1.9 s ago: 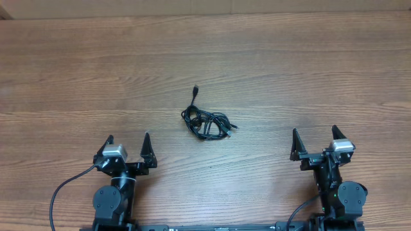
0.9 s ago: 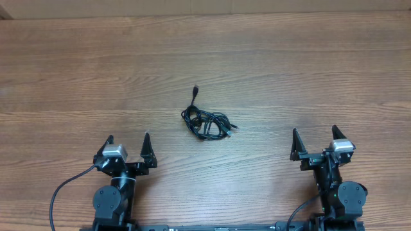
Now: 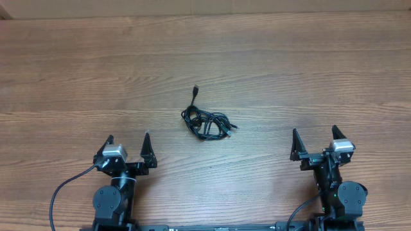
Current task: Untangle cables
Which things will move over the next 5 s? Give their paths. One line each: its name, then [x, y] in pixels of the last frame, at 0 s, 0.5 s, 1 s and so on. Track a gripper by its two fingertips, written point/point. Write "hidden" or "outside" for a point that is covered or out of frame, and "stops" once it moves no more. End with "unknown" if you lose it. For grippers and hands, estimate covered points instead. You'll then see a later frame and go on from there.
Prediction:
robot's left gripper: [114, 136]/[147, 134] [114, 136]/[147, 134] [114, 136]/[147, 134] [114, 136]/[147, 134] [114, 136]/[147, 134] [114, 138]/[147, 136] [114, 139]/[147, 137] [119, 134]/[151, 132] [126, 130]/[157, 129] stops

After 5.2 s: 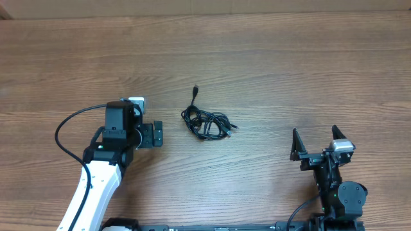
robot's left gripper: [128, 127]/[159, 127] [128, 127]/[159, 127] [129, 127]/[159, 128] [140, 129]/[169, 131] [168, 129]/[196, 139] [177, 125]/[205, 125] [179, 126]/[204, 117] [166, 125]/[189, 107] [168, 125]/[193, 108] [175, 131]/[198, 114] [189, 125]/[190, 125]

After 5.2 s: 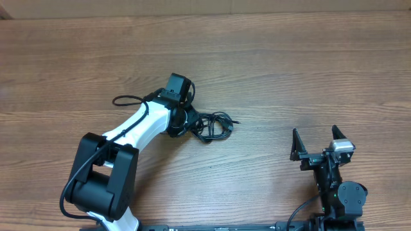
tangled black cable bundle: [206, 122] [209, 120] [211, 121] [215, 122] [217, 116] [220, 105] [231, 105] [238, 114] [245, 122] [254, 130] [256, 130]
robot's left gripper: [190, 125]/[191, 124] [195, 109]/[195, 109] [198, 110]/[198, 110] [201, 113]/[201, 113] [204, 105]/[204, 105] [199, 91]/[199, 91] [212, 90]/[212, 90] [220, 100]/[221, 100] [227, 105]/[227, 105] [235, 112]/[235, 113] [238, 113]/[238, 113]
robot's right gripper: [297, 130]/[331, 127] [297, 130]/[331, 127] [297, 130]/[331, 127] [296, 130]/[330, 127] [281, 138]/[305, 129] [276, 147]/[298, 132] [271, 142]/[290, 125] [265, 154]/[275, 127] [267, 151]/[272, 133] [268, 151]/[272, 135] [269, 158]/[271, 139]

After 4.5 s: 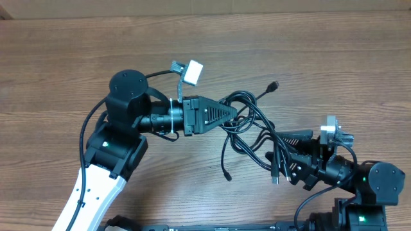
tangled black cable bundle: [254, 130] [256, 130] [268, 141] [279, 149] [280, 144] [280, 133] [277, 126] [270, 122] [263, 118] [265, 118] [240, 112]
robot's left gripper: [235, 112]/[235, 113] [238, 113]/[238, 113] [251, 125]/[251, 125] [262, 132]/[262, 132] [264, 129]/[264, 129] [267, 129]/[267, 129] [269, 128]/[269, 128] [262, 121]/[262, 121] [253, 112]/[253, 112] [251, 112]/[251, 113] [230, 106]/[230, 106]
robot's right gripper: [268, 151]/[272, 135] [269, 158]/[271, 139] [268, 163]/[270, 142] [269, 157]/[269, 150] [269, 147]/[270, 142] [273, 134]/[274, 133] [277, 131]/[279, 131] [276, 128]/[278, 129] [280, 128]/[283, 130] [273, 122]/[285, 128] [269, 127]/[282, 124]

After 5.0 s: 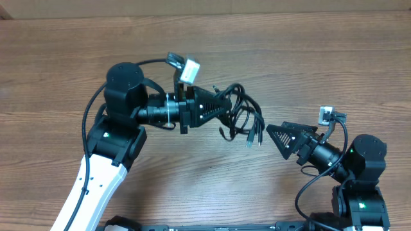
tangled black cable bundle: [240, 112] [241, 123] [244, 124] [247, 123] [254, 117] [254, 125] [254, 136] [253, 149] [243, 150] [229, 131] [242, 118]
robot's left gripper: [230, 106]/[230, 106] [233, 116]/[233, 116] [236, 116]/[236, 116] [245, 118]/[245, 118] [254, 111]/[254, 111] [251, 118]/[251, 118] [251, 136]/[251, 136] [250, 153]/[250, 154] [250, 141]/[250, 141] [231, 114]/[232, 114] [238, 95]/[238, 95]
robot's right gripper: [269, 127]/[282, 124] [263, 145]/[272, 125] [261, 161]/[267, 131] [261, 164]/[266, 132] [263, 175]/[264, 138] [261, 160]/[267, 132] [264, 137]/[276, 127] [274, 126]/[292, 129] [274, 125]/[292, 129] [273, 125]/[290, 125] [268, 132]/[278, 127]

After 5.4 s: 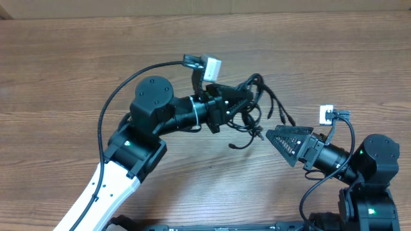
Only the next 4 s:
tangled black cable bundle: [252, 108] [272, 115] [272, 124] [269, 122] [270, 122] [275, 123] [283, 123] [284, 116] [274, 106]
robot's left gripper: [252, 95]/[252, 95] [271, 106]/[271, 107] [275, 119]/[275, 120] [273, 116]/[273, 116] [269, 111]/[269, 111] [277, 116]/[277, 116] [281, 118]/[281, 119] [269, 101]/[269, 101] [249, 82]/[249, 82]
robot's right gripper: [268, 133]/[276, 128] [270, 132]/[274, 129] [274, 131]/[274, 131] [276, 127]/[283, 130] [275, 125]/[283, 132] [274, 126]/[279, 132] [278, 130]/[278, 130] [291, 131]/[291, 131] [297, 134]/[297, 134]

